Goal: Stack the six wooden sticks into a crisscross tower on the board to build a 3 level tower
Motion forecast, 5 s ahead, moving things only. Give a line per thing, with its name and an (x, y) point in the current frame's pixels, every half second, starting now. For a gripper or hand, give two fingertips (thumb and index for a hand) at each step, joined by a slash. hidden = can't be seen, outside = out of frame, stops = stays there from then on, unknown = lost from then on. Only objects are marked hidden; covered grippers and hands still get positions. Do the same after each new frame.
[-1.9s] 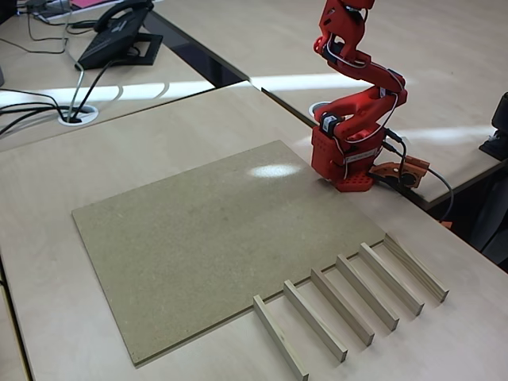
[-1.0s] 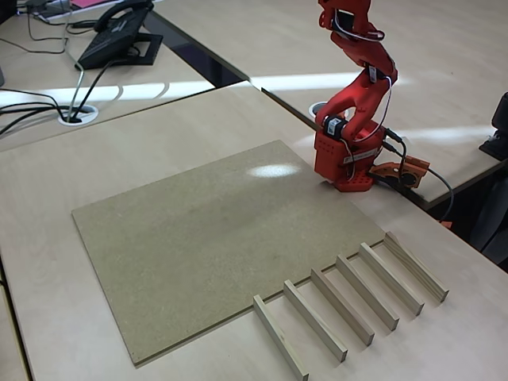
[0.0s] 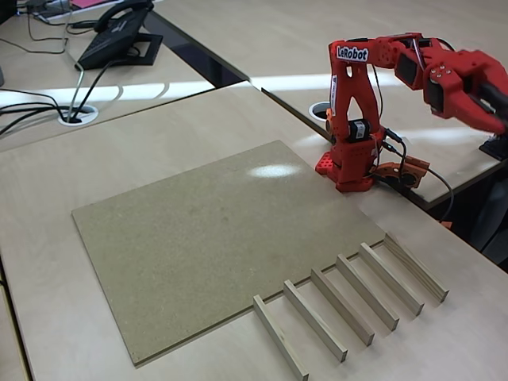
wooden stick: (416, 268) (416, 268) (416, 268) (416, 268) (416, 268) (417, 266) (404, 245) (351, 230) (255, 226) (210, 228) (200, 232)
gripper: outside (457, 215)/(446, 220) (435, 232)/(420, 240) (429, 249)/(413, 258) (427, 258)/(412, 267) (426, 265)/(417, 270) (422, 259)/(421, 260) (361, 229)/(360, 229) (253, 226)/(252, 226) (210, 226)/(209, 226) (204, 231)/(202, 232)

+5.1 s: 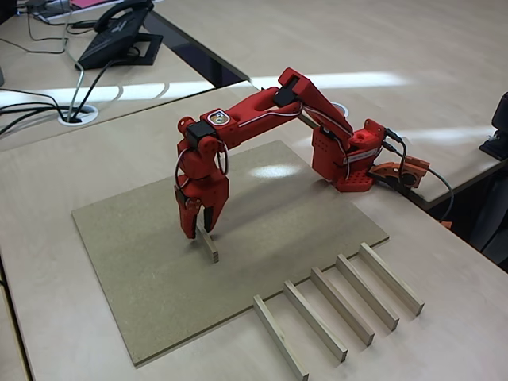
wooden stick: (391, 279) (391, 279) (391, 279) (391, 279) (391, 279) (391, 279) (393, 278) (385, 269) (339, 242) (274, 224) (246, 214)
gripper: (206, 231)/(198, 234) (213, 226)/(191, 234) (266, 215)/(239, 224) (377, 238)/(353, 246) (400, 255)/(378, 263) (408, 276)/(390, 285) (401, 282)/(390, 288) (397, 275)/(396, 276) (334, 246)/(333, 246) (269, 223)/(268, 223) (248, 211)/(248, 212)

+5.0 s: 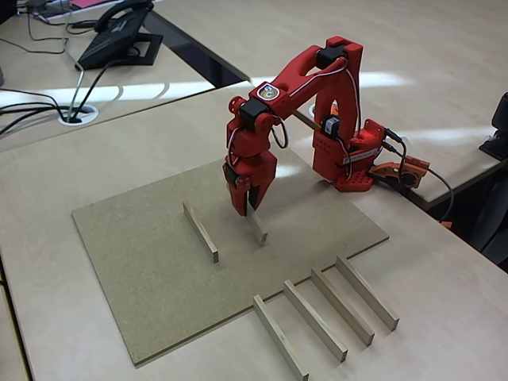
wooden stick: (367, 292) (367, 292) (367, 292) (367, 292) (367, 292) (367, 292) (367, 292) (367, 292) (369, 292) (353, 266) (308, 230)
gripper: (250, 212)/(249, 213) (251, 214)/(251, 214) (255, 216)/(254, 216) (260, 216)/(245, 221) (274, 202)/(245, 209) (353, 239)/(322, 244) (389, 271)/(362, 278) (377, 282)/(353, 291) (373, 293)/(362, 297) (366, 278)/(365, 278) (303, 216)/(302, 216)

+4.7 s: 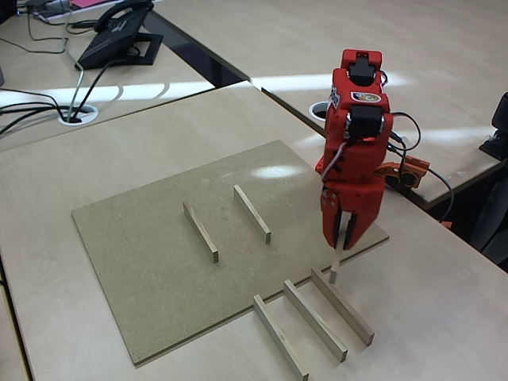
wooden stick: (340, 245) (281, 216) (232, 193) (222, 193) (217, 194) (215, 196) (213, 198) (213, 198) (212, 197) (207, 194) (206, 194)
gripper: (343, 248)/(342, 248) (261, 210)/(261, 209) (234, 202)/(234, 201) (222, 200)/(222, 199) (217, 201)/(217, 201) (218, 203)/(216, 201) (210, 208)/(204, 202) (209, 214)/(198, 205) (204, 213)/(193, 204) (193, 207)/(179, 196) (191, 203)/(176, 191)

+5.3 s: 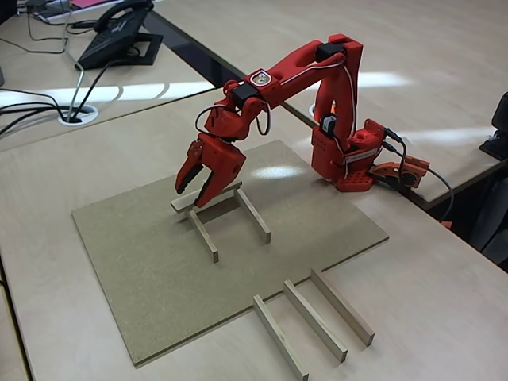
human hand: outside outside outside (143, 207)/(137, 209) (172, 199)/(166, 206) (182, 201)/(176, 201) (188, 200)/(183, 193) outside outside outside outside
gripper: (195, 208)/(182, 197) (198, 207)/(185, 197) (209, 175)/(198, 168) (219, 174)/(208, 167) (215, 165)/(204, 158) (213, 162)/(202, 154) (213, 162)/(202, 154) (209, 164)/(198, 156) (224, 179)/(211, 172) (285, 245)/(272, 244) (357, 276)/(345, 278)

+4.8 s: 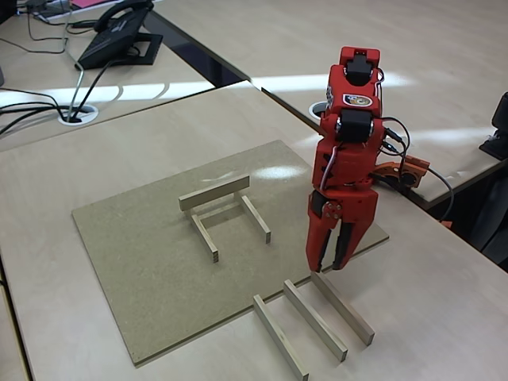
wooden stick: (342, 306) (342, 306) (342, 306) (342, 306) (342, 306) (344, 300) (304, 259) (250, 230) (235, 225) stops
gripper: (336, 271)/(323, 272) (368, 281)/(349, 286) (368, 296)/(345, 302) (359, 301)/(338, 306) (352, 309)/(334, 312) (350, 312)/(349, 312) (317, 266)/(315, 266) (243, 232)/(242, 231) (232, 238)/(232, 237) (238, 231)/(238, 230) (236, 237)/(236, 237)

